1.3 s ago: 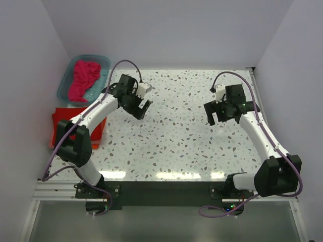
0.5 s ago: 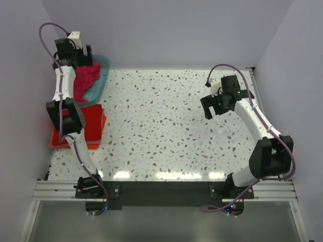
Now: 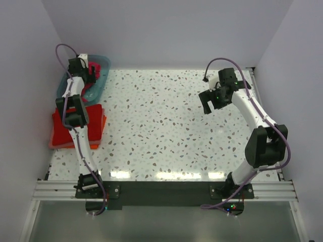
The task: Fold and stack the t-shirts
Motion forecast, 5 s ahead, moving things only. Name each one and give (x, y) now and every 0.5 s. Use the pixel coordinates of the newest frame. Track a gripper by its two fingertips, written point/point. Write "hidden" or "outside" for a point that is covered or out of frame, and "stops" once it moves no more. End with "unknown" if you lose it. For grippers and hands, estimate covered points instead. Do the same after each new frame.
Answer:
crimson t-shirt: (85, 79) (122, 94) (159, 108) (187, 124) (196, 133) (196, 127) (190, 105) (180, 111) (182, 77) (184, 62) (182, 90)
robot's left gripper: (78, 79)/(92, 80) (85, 76)/(85, 76) (114, 28)/(114, 29) (125, 93)/(136, 97) (157, 113)/(164, 121) (170, 117)/(170, 117) (148, 88)/(148, 88) (136, 98)/(136, 98) (138, 53)/(138, 53) (132, 52)/(132, 52) (135, 88)/(135, 88)
robot's right gripper: (205, 113)/(219, 106) (206, 111)/(220, 104) (209, 111)/(224, 104) (216, 117)/(230, 111) (213, 138)/(225, 134) (215, 144)/(215, 144) (223, 96)/(223, 96) (207, 109)/(207, 109) (226, 58)/(226, 58) (231, 53)/(231, 53) (199, 97)/(203, 87)

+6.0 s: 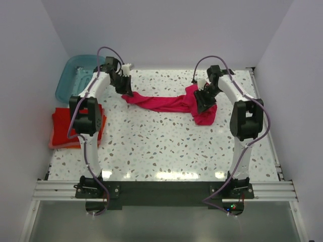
crimson t-shirt: (182, 103) (182, 103) (182, 103) (182, 103) (183, 104) (185, 109) (187, 111) (184, 114) (182, 117) stops
robot's left gripper: (133, 96)/(133, 96) (133, 96)/(133, 96) (133, 96)/(133, 96) (124, 97)/(127, 97) (118, 105)/(125, 107) (128, 111)/(135, 114) (133, 108)/(140, 111) (133, 112)/(133, 112) (133, 96)/(133, 96) (125, 96)/(131, 99) (134, 119)/(136, 126)
robot's right gripper: (198, 113)/(202, 112) (197, 118)/(201, 117) (199, 113)/(199, 113) (210, 104)/(210, 104) (215, 96)/(215, 96) (224, 105)/(224, 105) (226, 109)/(226, 109) (231, 117)/(231, 117) (233, 121)/(233, 121) (229, 111)/(229, 111) (227, 114)/(227, 114)

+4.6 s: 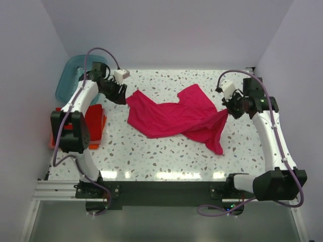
crimson t-shirt: (182, 118) (182, 118) (182, 119) (182, 121) (183, 121) (183, 120) (183, 120) (183, 120) (183, 120) (189, 109) (190, 90)
robot's left gripper: (121, 100)/(126, 104) (137, 120)/(137, 128) (137, 132)/(137, 133) (143, 117)/(142, 119) (131, 108)/(132, 113) (134, 123)/(138, 125) (136, 129)/(140, 130) (136, 128)/(140, 129) (139, 124)/(139, 124) (129, 74)/(129, 74) (111, 70)/(111, 70)
robot's right gripper: (229, 112)/(229, 112) (227, 115)/(227, 115) (228, 117)/(228, 117) (226, 118)/(226, 118) (226, 114)/(226, 114) (226, 114)/(226, 114) (225, 115)/(225, 115) (226, 116)/(226, 116) (226, 116)/(226, 116) (241, 73)/(241, 73) (274, 53)/(274, 53)

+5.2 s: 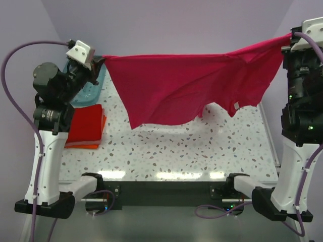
crimson t-shirt: (190, 83) (189, 80) (184, 50) (180, 67) (176, 88) (175, 101) (176, 113) (176, 117) (177, 124) stops
robot's left gripper: (104, 57)/(104, 57) (123, 41)/(123, 41) (109, 9)/(109, 9) (129, 85)/(129, 85) (130, 91)/(130, 91) (120, 130)/(121, 135) (122, 113)/(125, 118) (122, 120)/(126, 123) (119, 127)/(123, 130) (127, 107)/(131, 110) (125, 116)/(129, 118)
robot's right gripper: (297, 32)/(297, 32) (261, 19)/(261, 19) outside (231, 86)/(231, 86) (230, 90)/(230, 90) (225, 144)/(228, 130) (219, 127)/(222, 123) (225, 136)/(227, 135) (226, 141)/(227, 140) (221, 121)/(221, 121) (229, 131)/(230, 131)

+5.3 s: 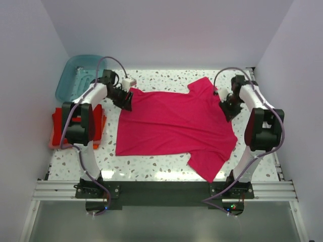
robot's left gripper: (127, 107)/(132, 110) (130, 80)/(138, 84) (129, 79)/(138, 83) (131, 83)/(137, 86) (127, 87)/(132, 89) (130, 87)/(133, 89) (131, 85)/(134, 88) (132, 86)/(132, 86) (128, 84)/(128, 84) (126, 78)/(126, 78) (123, 88)/(123, 88)
robot's right gripper: (227, 121)/(229, 120) (217, 89)/(224, 87) (211, 89)/(218, 88) (209, 87)/(216, 87) (209, 89)/(214, 89) (210, 87)/(214, 87) (210, 86)/(213, 86) (212, 85)/(212, 85) (213, 79)/(213, 79) (213, 78)/(213, 78) (218, 85)/(218, 85)

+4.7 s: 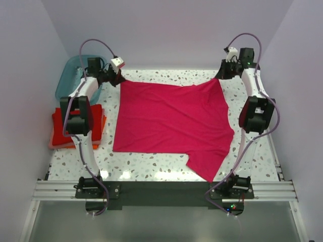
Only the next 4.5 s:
crimson t-shirt: (177, 122) (177, 127) (177, 129) stops
robot's left gripper: (125, 80)/(125, 80) (120, 92)/(120, 92) (120, 95)/(120, 95) (120, 101)/(120, 101) (122, 110)/(122, 110) (123, 106)/(123, 106) (123, 114)/(123, 114) (125, 100)/(127, 104) (176, 88)/(179, 92) (188, 95)/(192, 97)
robot's right gripper: (216, 77)/(216, 77) (217, 93)/(217, 93) (219, 88)/(219, 88) (218, 102)/(218, 102) (217, 109)/(217, 109) (222, 90)/(222, 90) (220, 104)/(220, 104) (220, 106)/(225, 104) (215, 97)/(220, 96) (213, 99)/(217, 99)

